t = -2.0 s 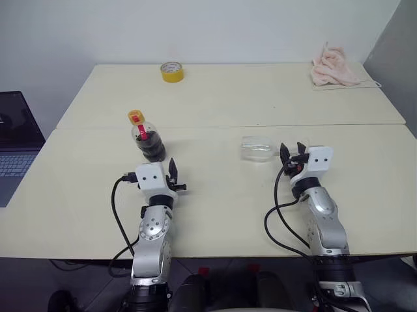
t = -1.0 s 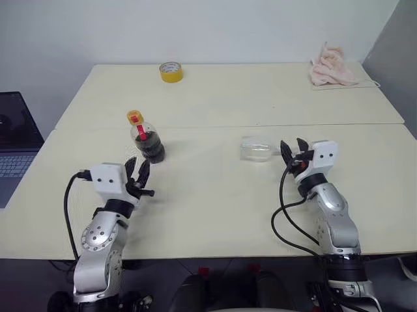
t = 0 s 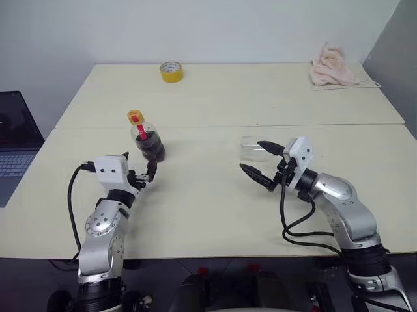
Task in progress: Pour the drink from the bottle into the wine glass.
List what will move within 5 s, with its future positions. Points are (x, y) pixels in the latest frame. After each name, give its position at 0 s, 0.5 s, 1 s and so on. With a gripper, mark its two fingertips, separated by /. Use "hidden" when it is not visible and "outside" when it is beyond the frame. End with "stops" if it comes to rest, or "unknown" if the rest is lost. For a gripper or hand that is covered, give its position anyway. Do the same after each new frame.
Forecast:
plastic bottle of dark drink: (148, 138) (148, 138) (148, 138) (148, 138) (148, 138) (148, 138) (154, 138) (177, 139) (215, 146) (226, 151) (227, 151)
yellow bottle cap: (136, 117) (136, 117) (136, 117) (136, 117) (136, 117) (136, 117) (145, 116) (171, 117) (216, 125) (231, 130) (235, 129)
left gripper: (128, 152)/(155, 157) (125, 144)/(158, 150) (130, 140)/(163, 146) (134, 137)/(168, 142) (134, 136)/(168, 140) (136, 133)/(170, 136) (144, 131)/(168, 134) (168, 133)/(191, 138) (209, 139)/(229, 148) (221, 144)/(239, 154) (222, 144)/(240, 154)
right gripper: (240, 164)/(257, 142) (235, 164)/(250, 141) (235, 162)/(252, 139) (237, 161)/(254, 140) (237, 161)/(255, 140) (237, 161)/(256, 140) (238, 156)/(257, 134) (239, 130)/(260, 107) (231, 117)/(254, 98) (227, 129)/(247, 110) (224, 127)/(237, 115)

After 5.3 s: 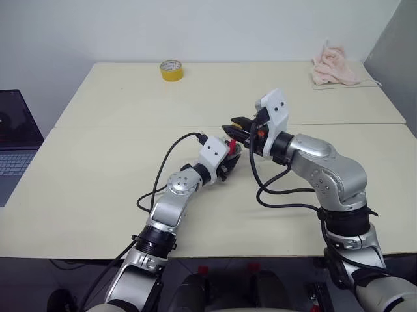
plastic bottle of dark drink: (228, 151) (228, 153) (229, 160) (236, 174) (240, 178) (237, 169) (212, 160) (203, 154) (203, 151) (207, 154) (208, 154)
yellow bottle cap: (237, 129) (235, 130) (236, 138) (243, 154) (246, 162) (243, 151) (213, 141) (202, 135) (202, 132) (207, 133) (209, 133)
left gripper: (223, 144)/(241, 154) (225, 145)/(242, 157) (230, 152)/(243, 167) (242, 165)/(251, 182) (246, 169)/(254, 187) (243, 160)/(252, 176) (207, 153)/(226, 161) (194, 149)/(215, 153) (193, 147)/(215, 151) (198, 148)/(219, 154) (199, 148)/(220, 155)
right gripper: (222, 126)/(231, 119) (221, 130)/(228, 120) (223, 140)/(225, 128) (231, 162)/(229, 146) (234, 183)/(227, 155) (233, 172)/(229, 133) (231, 106)/(248, 85) (213, 106)/(237, 91) (194, 121)/(220, 105) (187, 129)/(211, 111) (185, 131)/(208, 111)

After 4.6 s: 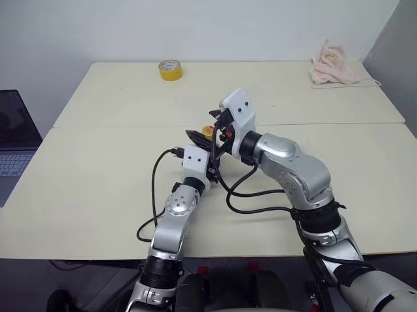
right gripper: (186, 131)/(209, 112) (185, 131)/(208, 111) (192, 131)/(213, 112) (192, 130)/(213, 113) (190, 129)/(211, 113) (188, 128)/(210, 113) (188, 126)/(210, 112) (189, 125)/(211, 111) (192, 125)/(214, 111) (197, 127)/(219, 113) (201, 130)/(223, 114)

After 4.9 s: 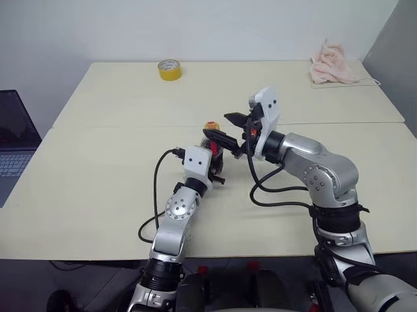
right gripper: (203, 130)/(224, 115) (196, 128)/(218, 112) (190, 125)/(212, 109) (184, 124)/(207, 108) (185, 123)/(208, 108) (197, 131)/(218, 116) (206, 140)/(228, 123) (207, 138)/(228, 123) (200, 136)/(221, 120) (189, 128)/(211, 113) (184, 127)/(206, 113)

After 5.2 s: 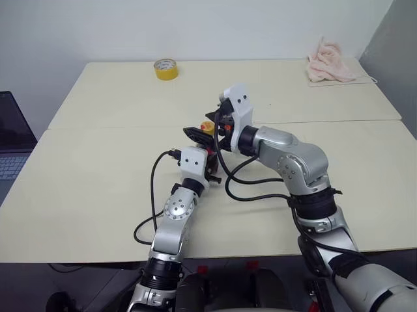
plastic bottle of dark drink: (207, 149) (208, 149) (209, 149) (210, 149) (211, 150) (211, 150) (214, 149) (203, 149) (175, 144) (155, 140) (146, 142)
yellow bottle cap: (207, 129) (208, 128) (211, 129) (212, 129) (213, 129) (213, 128) (218, 126) hidden hidden hidden hidden
left gripper: (197, 148)/(218, 153) (198, 148)/(219, 153) (199, 148)/(220, 153) (200, 148)/(220, 154) (201, 148)/(221, 154) (201, 148)/(221, 154) (203, 146)/(223, 153) (192, 147)/(214, 152) (164, 143)/(186, 145) (145, 140)/(169, 140) (136, 142)/(159, 142)
right gripper: (183, 129)/(205, 115) (187, 123)/(209, 111) (190, 124)/(212, 112) (197, 129)/(218, 115) (204, 133)/(225, 118) (206, 132)/(218, 123) (210, 131)/(223, 122) (258, 112)/(269, 109) (316, 120)/(327, 116) (309, 119)/(321, 115) (306, 119)/(317, 115)

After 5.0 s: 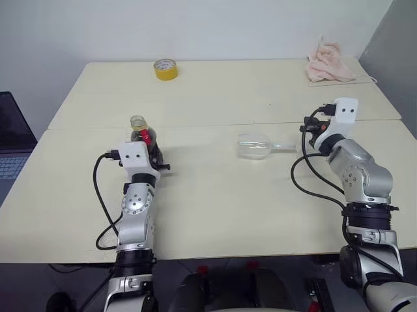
plastic bottle of dark drink: (146, 142) (139, 153) (138, 153) (141, 152) (141, 152) (143, 151) (152, 149) (145, 151) stops
left gripper: (136, 142)/(159, 142) (130, 150)/(154, 148) (126, 155)/(157, 153) (123, 160)/(158, 158) (122, 161)/(158, 159) (131, 157)/(166, 155) (137, 155)/(171, 156) (132, 155)/(167, 155) (127, 159)/(161, 162) (164, 166)/(191, 181) (186, 170)/(208, 190)
right gripper: (306, 119)/(317, 115) (304, 120)/(315, 115) (302, 120)/(314, 115) (292, 125)/(304, 120) (280, 129)/(289, 122) (275, 127)/(291, 106) (271, 151)/(285, 131) (270, 153)/(284, 135) (273, 154)/(284, 137) (275, 151)/(281, 141) (277, 146)/(281, 140)

